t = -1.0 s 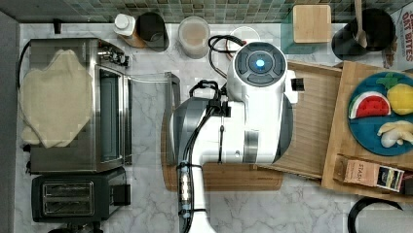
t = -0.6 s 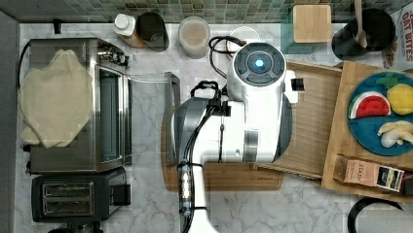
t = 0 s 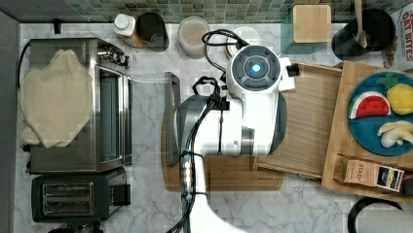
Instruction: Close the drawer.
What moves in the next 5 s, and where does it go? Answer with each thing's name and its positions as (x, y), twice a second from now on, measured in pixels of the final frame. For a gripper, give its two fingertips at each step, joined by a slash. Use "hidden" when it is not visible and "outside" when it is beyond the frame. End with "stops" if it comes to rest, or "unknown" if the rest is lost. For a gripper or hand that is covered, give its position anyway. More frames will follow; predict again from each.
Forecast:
wooden drawer: (303, 118) (303, 118) (303, 118) (303, 118) (306, 119) (312, 120) (334, 124) (348, 126) (355, 128) (360, 129) (360, 129)
gripper: (246, 93)/(241, 89) (238, 99)/(233, 96) (239, 105)/(235, 103) (240, 112)/(235, 111) (242, 106)/(237, 104) (251, 109)/(247, 108) (273, 113)/(267, 112) (305, 120)/(300, 119) (312, 121)/(307, 120) stops

